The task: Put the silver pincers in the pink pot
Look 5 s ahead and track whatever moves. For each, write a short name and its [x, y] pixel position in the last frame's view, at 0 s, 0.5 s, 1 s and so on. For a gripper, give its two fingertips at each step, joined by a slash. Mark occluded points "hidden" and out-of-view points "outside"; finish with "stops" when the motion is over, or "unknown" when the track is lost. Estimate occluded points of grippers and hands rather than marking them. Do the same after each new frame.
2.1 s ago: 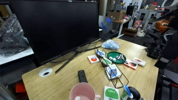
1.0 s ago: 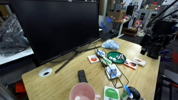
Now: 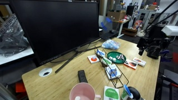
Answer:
gripper: [155, 55]/[140, 55] [150, 59]/[136, 58] [148, 60]/[135, 60] [148, 61]/[135, 60] [139, 60]/[127, 59] [136, 60]/[125, 59] [135, 62]/[124, 60] [132, 61]/[122, 60] [131, 62]/[121, 61] [129, 62]/[122, 61] [127, 62]/[123, 61]

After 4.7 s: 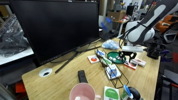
silver pincers: [122, 59] [123, 58] [123, 58] [123, 57] [122, 54] [122, 51] [124, 47] [130, 44] [136, 52] [140, 63] [133, 66]
gripper: [129, 62]/[122, 61] [125, 62]/[124, 61] [124, 61]/[123, 61] [124, 58]/[123, 58] [123, 56]/[123, 56] [123, 53]/[122, 52] [125, 48]/[124, 48] [134, 44]/[133, 44] [142, 52]/[141, 52] [148, 63]/[147, 63] [148, 64]/[147, 64]

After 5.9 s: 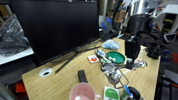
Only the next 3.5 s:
silver pincers: [121, 69] [106, 81] [95, 87] [92, 89] [92, 92] [90, 94] [88, 97] [87, 98]
gripper: [129, 69]/[129, 69] [114, 81]/[113, 81] [101, 85]/[100, 86] [98, 88]/[97, 89] [98, 91]/[97, 91] [99, 88]/[95, 90] [99, 84]/[90, 87] [99, 84]/[90, 87]

